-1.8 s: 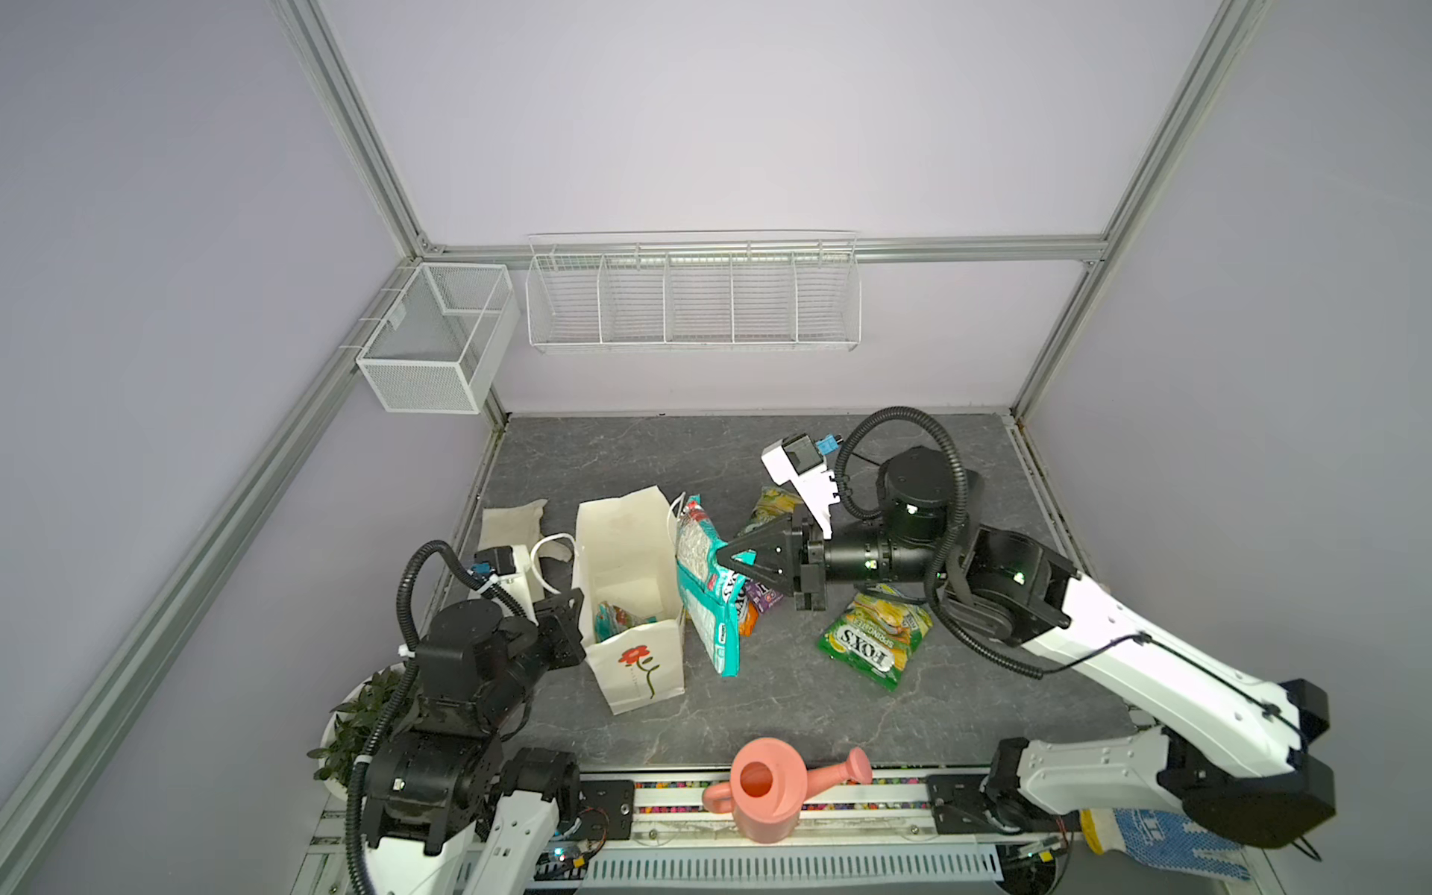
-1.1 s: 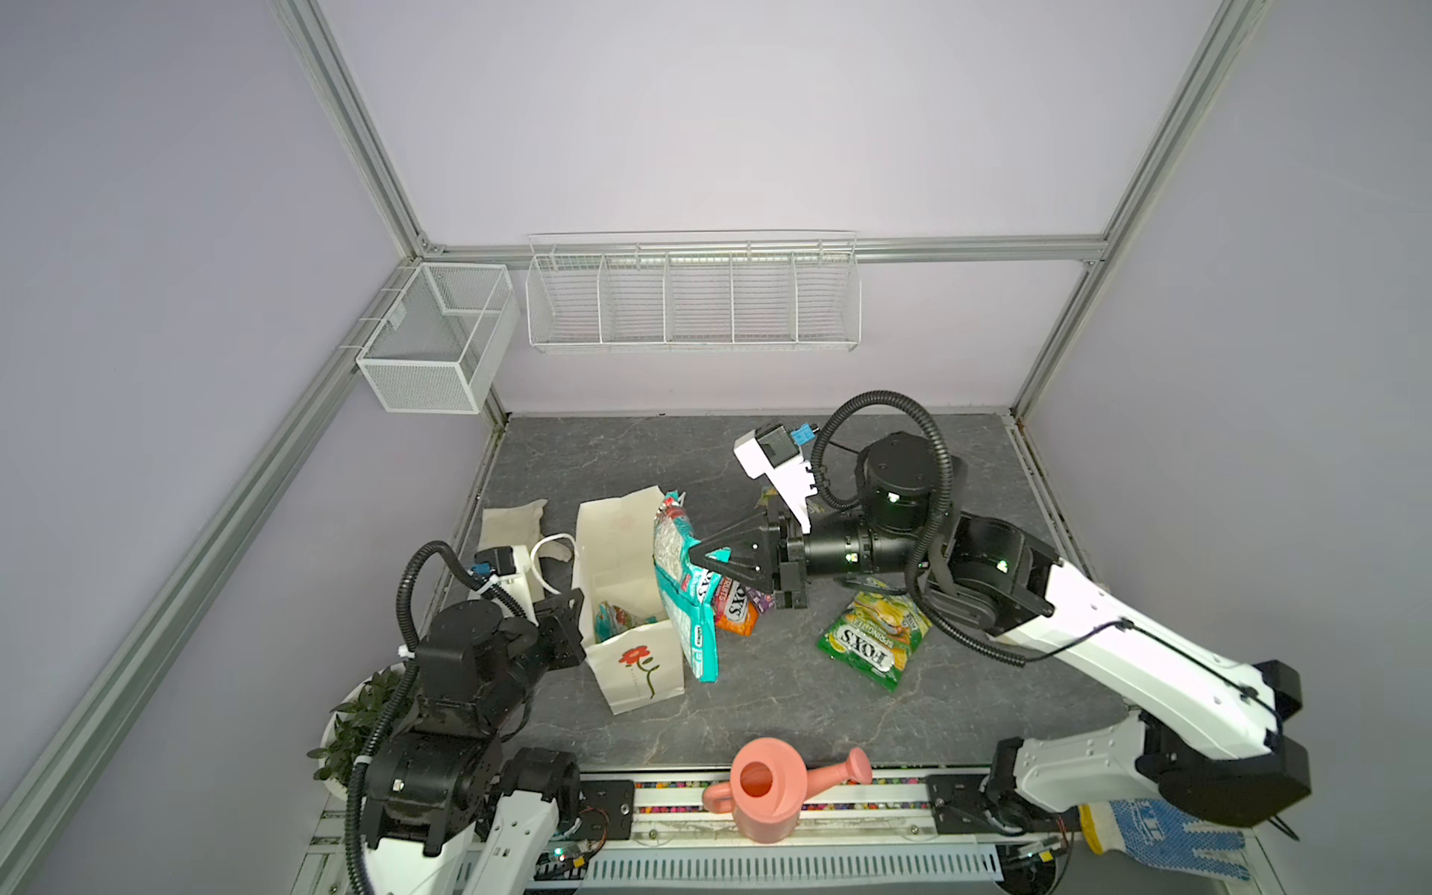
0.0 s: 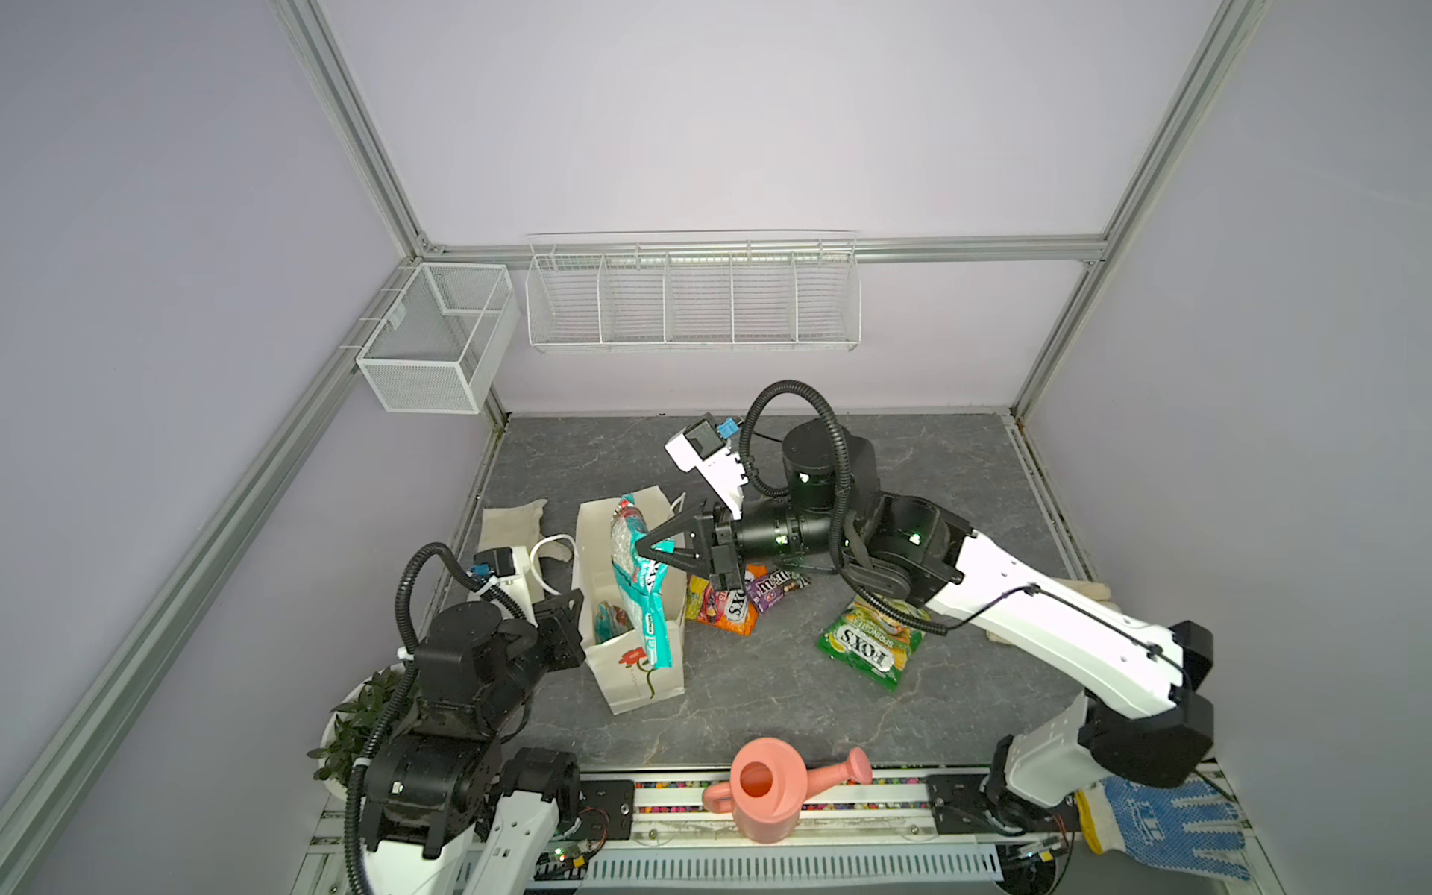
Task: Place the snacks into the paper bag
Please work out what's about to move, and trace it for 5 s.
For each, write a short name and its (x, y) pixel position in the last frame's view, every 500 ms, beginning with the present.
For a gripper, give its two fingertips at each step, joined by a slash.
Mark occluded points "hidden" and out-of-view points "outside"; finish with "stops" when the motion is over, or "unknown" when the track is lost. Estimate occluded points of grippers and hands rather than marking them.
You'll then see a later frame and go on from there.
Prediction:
teal snack packet: (640, 584) (629, 588) (622, 595) (615, 602) (623, 587) (624, 582) (626, 602) (632, 604) (637, 600) stops
white paper bag with red flower: (631, 600) (631, 600) (631, 600) (631, 600) (631, 600) (631, 600) (633, 600) (642, 597) (651, 593) stops
left gripper: (580, 593)/(584, 597) (580, 593)/(584, 597) (580, 593)/(584, 597) (580, 593)/(584, 597) (580, 593)/(584, 597) (580, 593)/(584, 597) (585, 590)/(589, 594) (591, 575)/(595, 580) (599, 566)/(604, 570) stops
right gripper: (633, 544)/(633, 550) (622, 550)/(622, 557) (613, 557)/(613, 564) (606, 562)/(606, 568) (618, 536)/(618, 543) (620, 533)/(620, 539) (623, 524)/(623, 534) (694, 524)/(694, 536) (760, 545)/(759, 557) (799, 573)/(797, 586) (837, 586)/(832, 597)

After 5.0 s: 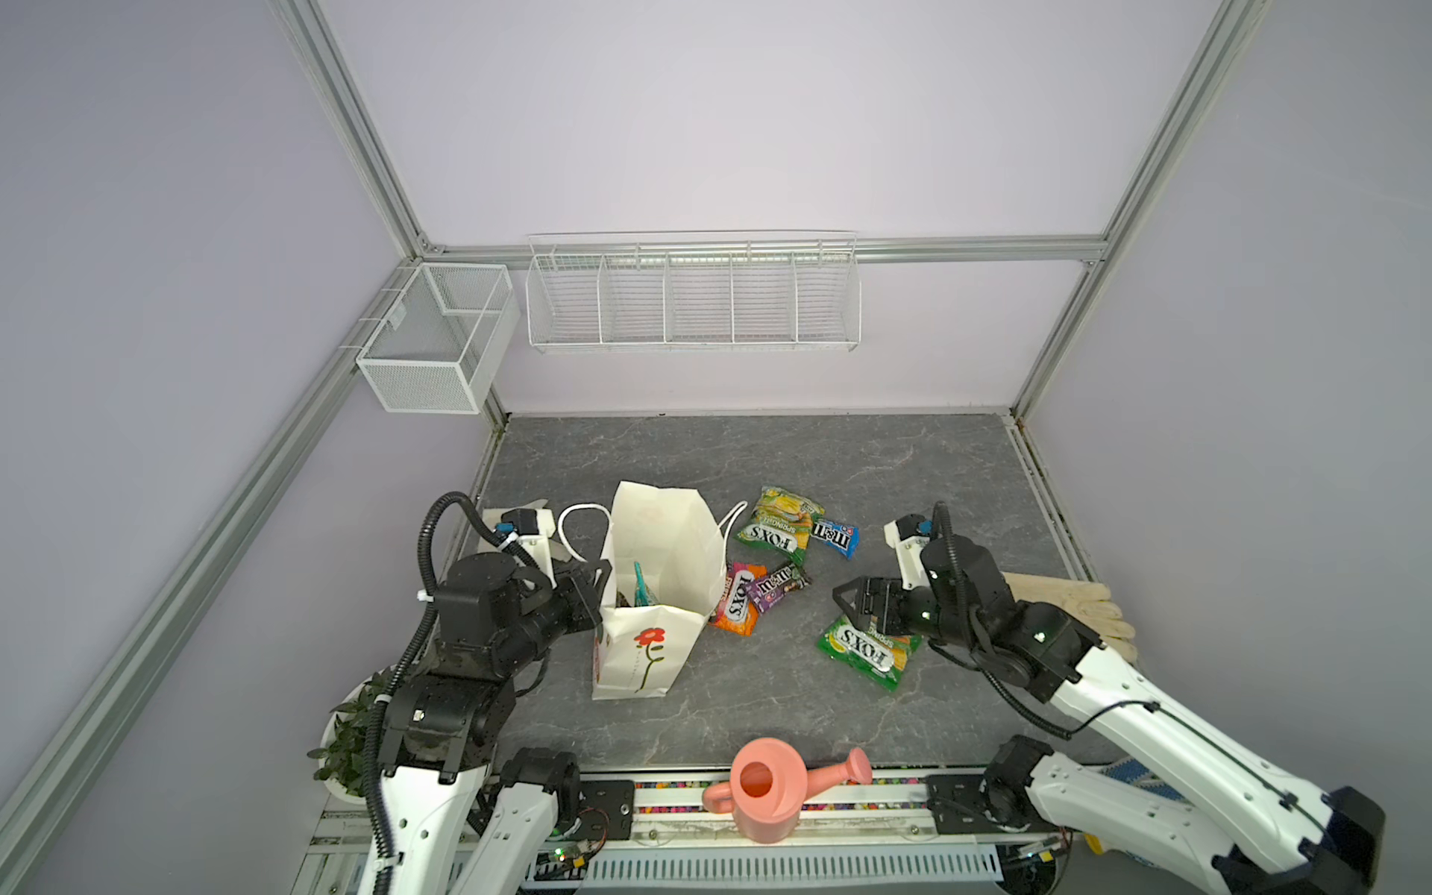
teal snack packet: (642, 597) (644, 595) (646, 594) (648, 592) (651, 591) (653, 591) (671, 588) stops
right gripper: (837, 586)/(832, 597) (864, 604)/(857, 620) (873, 605)/(868, 620) (886, 603)/(881, 618) (908, 600)/(902, 613) (908, 606)/(902, 620) stops

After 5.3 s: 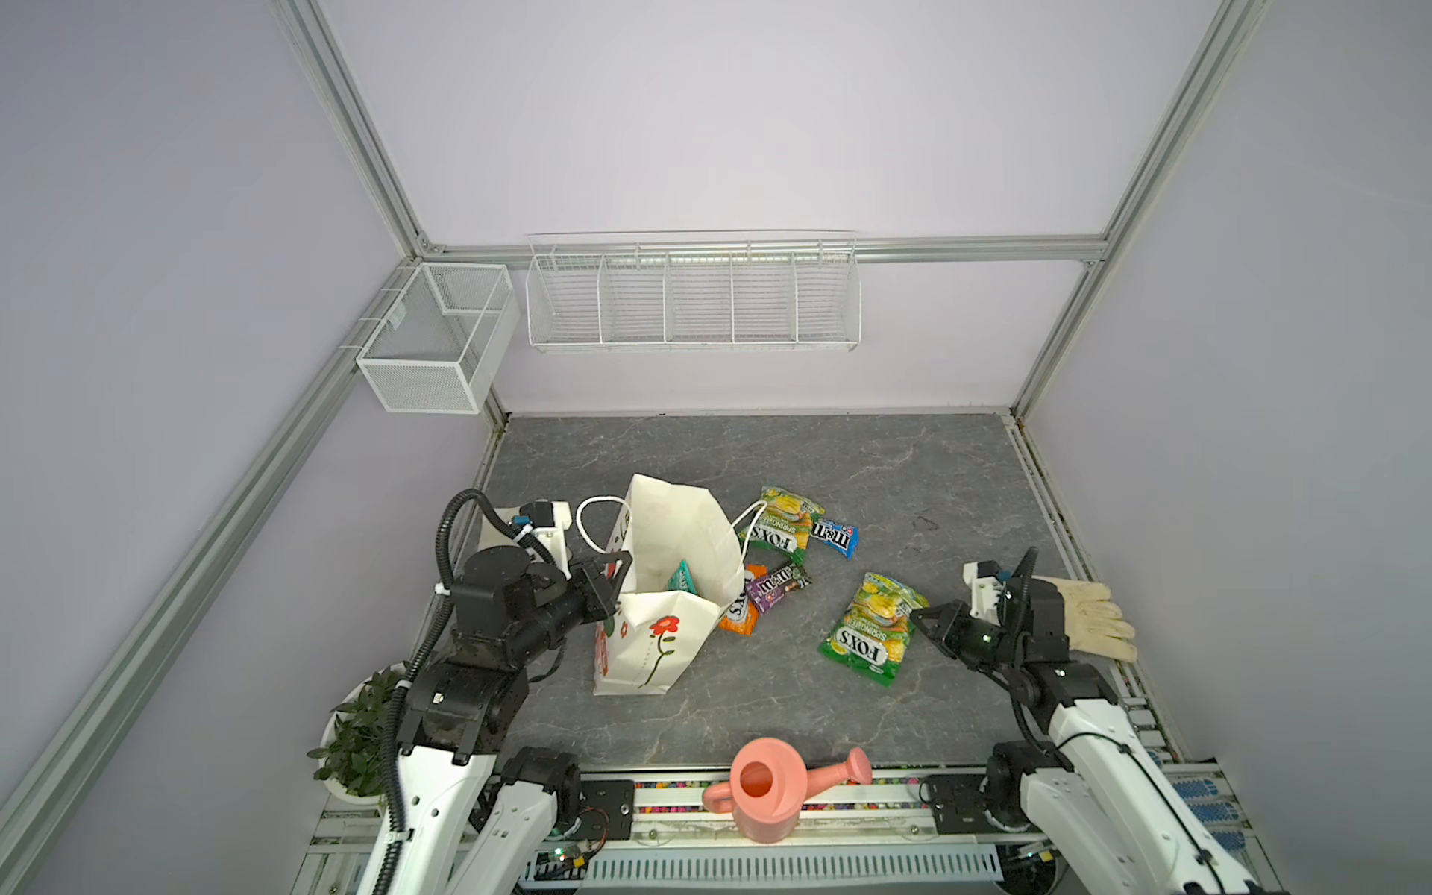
green and yellow Fox's packet: (875, 626) (877, 626) (884, 623) (882, 616) (875, 606) (868, 595) (860, 587) (850, 580) (837, 571) (822, 561) (808, 550)
right gripper: (911, 611)/(908, 618) (911, 609)/(908, 615) (909, 602)/(907, 609) (904, 594)/(902, 601) (896, 586)/(894, 593) (888, 577)/(886, 584) (879, 569)/(877, 576) (869, 562)/(867, 569) (858, 553)/(855, 559) (844, 541)/(842, 548) (830, 530)/(828, 537)

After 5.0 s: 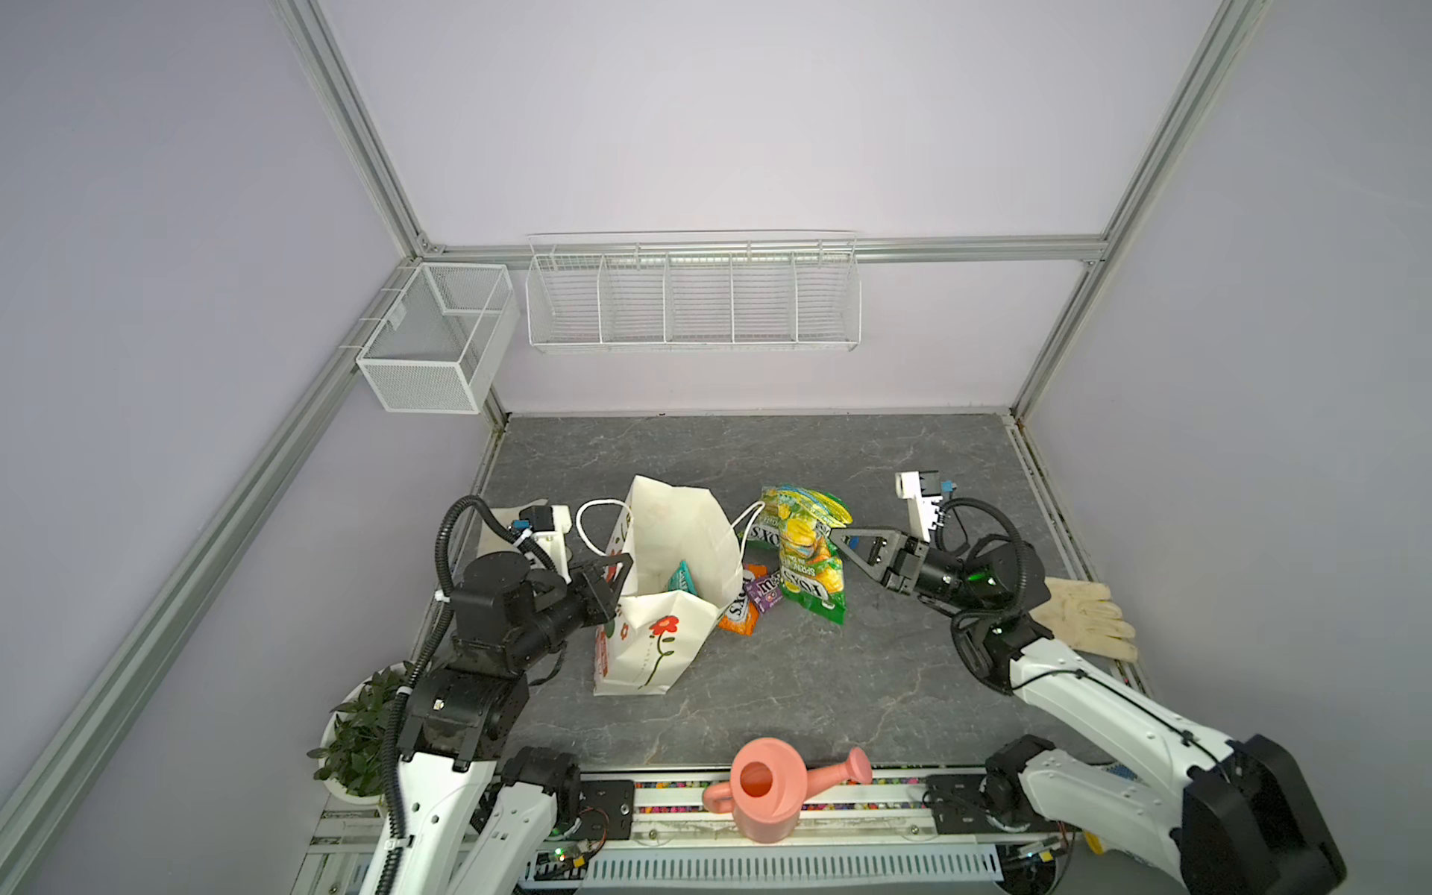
green and yellow Fox's packet: (808, 550) (792, 537) (776, 524) (764, 516) (751, 511) (738, 515) (729, 527) (731, 545) (734, 550) (702, 565) (677, 576)
right gripper: (830, 530)/(828, 537) (814, 513)/(812, 520) (799, 497)/(797, 504) (787, 489)/(785, 495) (772, 483)/(770, 490) (756, 486)/(754, 493) (741, 498)/(738, 505) (734, 515)/(732, 521) (731, 519)/(730, 527) stops

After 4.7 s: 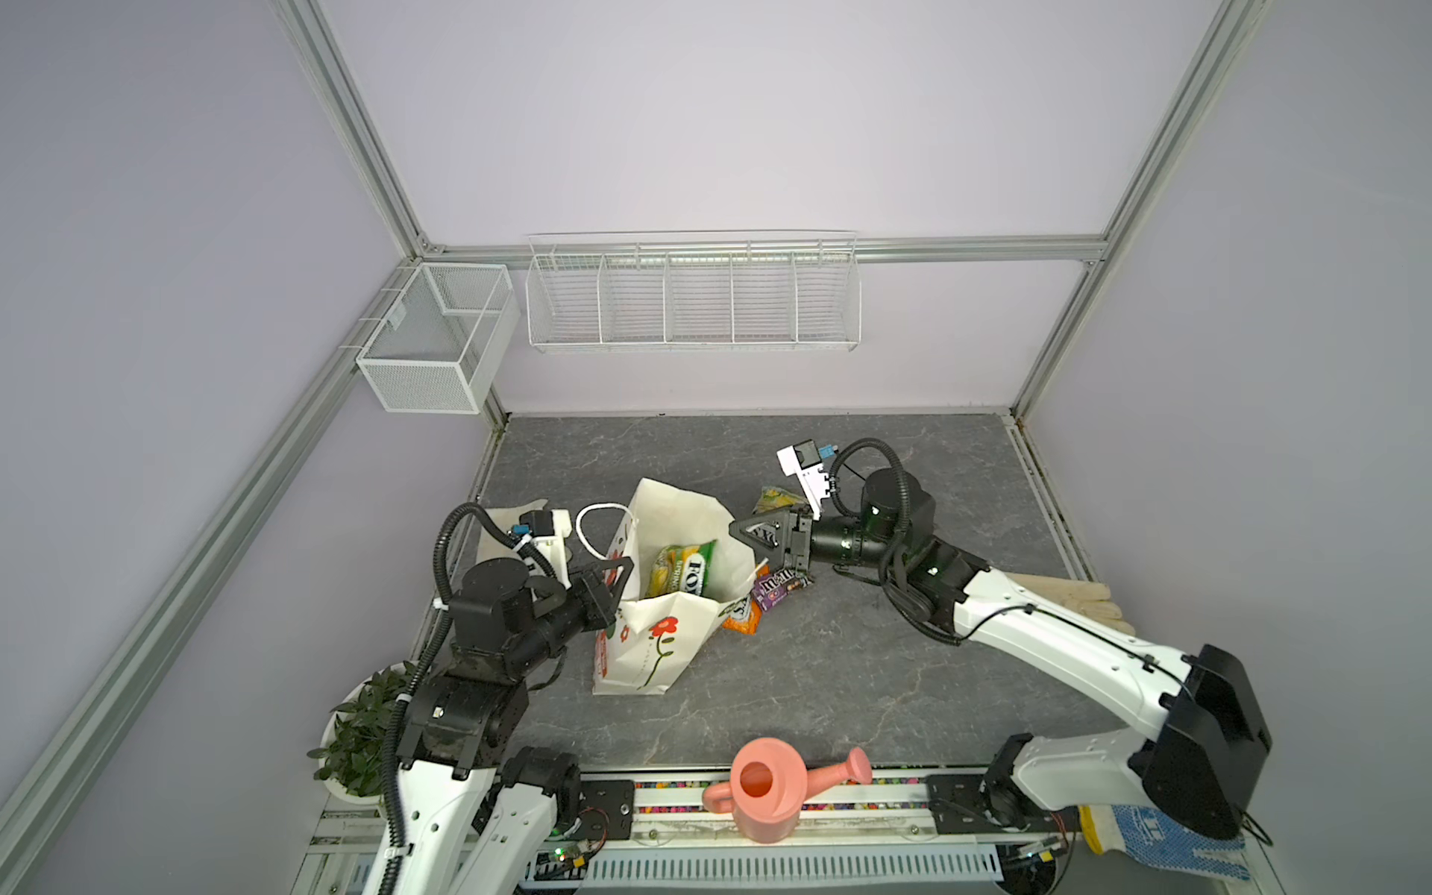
green and yellow Fox's packet: (680, 575) (674, 577) (668, 579) (665, 580) (655, 580) stops
left gripper: (629, 557)/(633, 562) (625, 557)/(629, 562) (621, 557)/(625, 562) (614, 558)/(619, 563) (597, 563)/(601, 567) stops
right gripper: (732, 521)/(729, 535) (738, 524)/(736, 539) (744, 527)/(742, 543) (758, 526)/(755, 539) (775, 526)/(773, 539) (777, 556)/(773, 570) (772, 579)/(767, 593) (766, 598)/(762, 614) (761, 602)/(756, 618) (755, 602)/(750, 618) (749, 602)/(744, 618)

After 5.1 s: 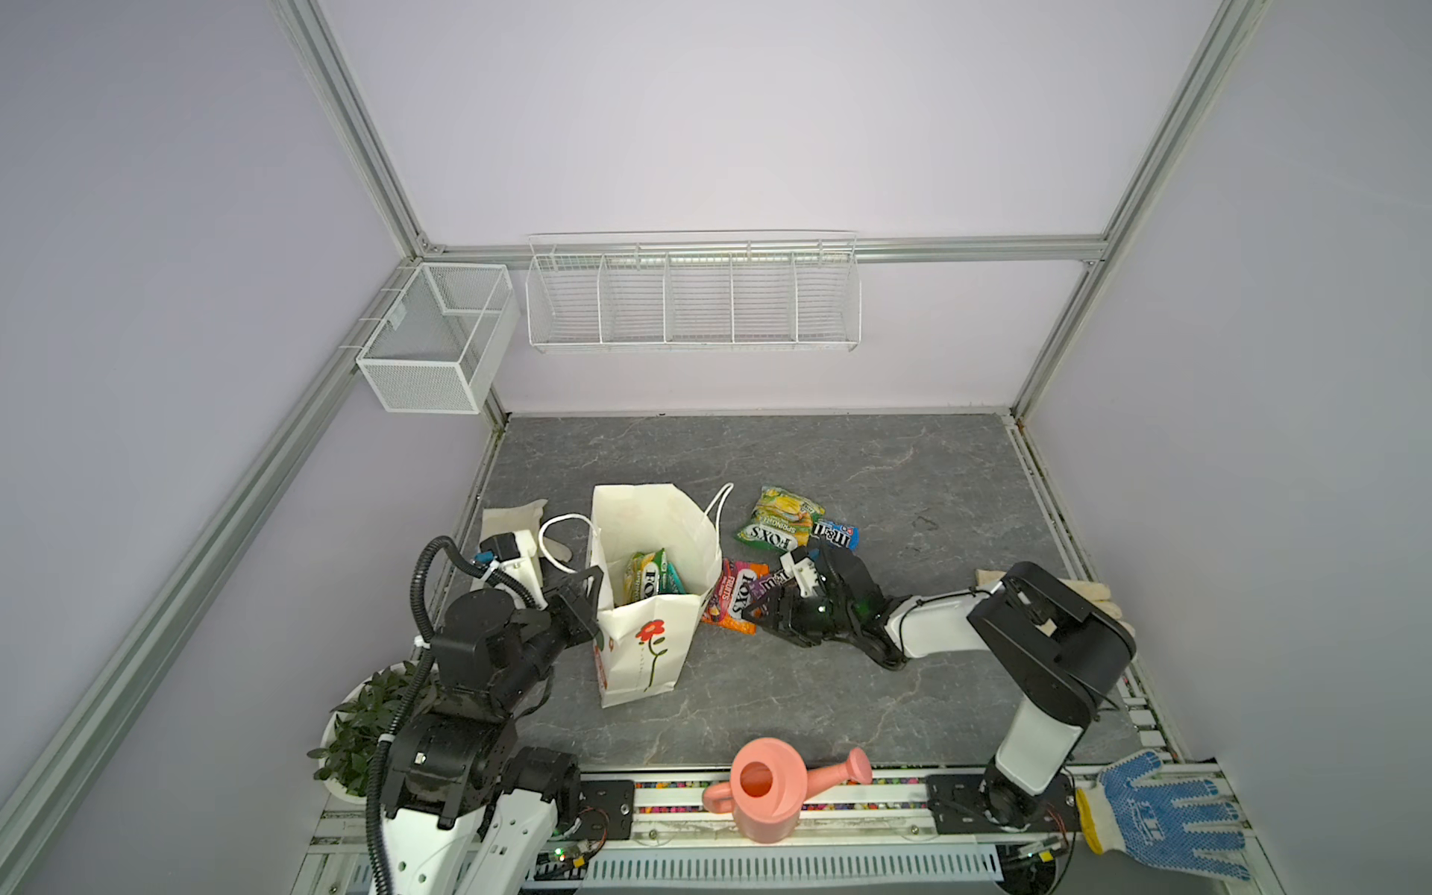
teal snack packet: (673, 586) (673, 586) (673, 586) (673, 586) (673, 586) (673, 584) (684, 586) (716, 592) stops
white paper bag with red flower: (653, 591) (653, 591) (653, 591) (653, 591) (654, 590) (659, 589) (669, 585) (699, 587) stops
green and yellow Fox's packet: (649, 580) (649, 580) (649, 580) (649, 580) (649, 580) (651, 580) (664, 580) (696, 585) stops
orange Fox's packet: (732, 595) (732, 595) (732, 595) (733, 594) (742, 589) (763, 581) (789, 581) (814, 586) (832, 590) (846, 590) (859, 588)
purple M&M's packet: (776, 584) (776, 584) (776, 584) (778, 584) (790, 589) (814, 603) (831, 612) stops
left gripper: (600, 566)/(604, 571) (600, 566)/(604, 571) (600, 566)/(604, 571) (600, 566)/(604, 571) (601, 565)/(606, 570) (609, 562)/(614, 567) (630, 554)/(635, 559) (660, 551)/(664, 556) (669, 549)/(673, 554) (662, 548)/(667, 553) (655, 549)/(660, 554)
right gripper: (747, 602)/(743, 618) (747, 606)/(744, 618) (747, 609)/(745, 618) (747, 609)/(745, 616) (751, 599)/(749, 606) (770, 587)/(768, 593) (785, 579)/(783, 585) (807, 576)/(805, 583) (826, 576)/(823, 583) (837, 577)/(835, 584) (849, 577)/(847, 584)

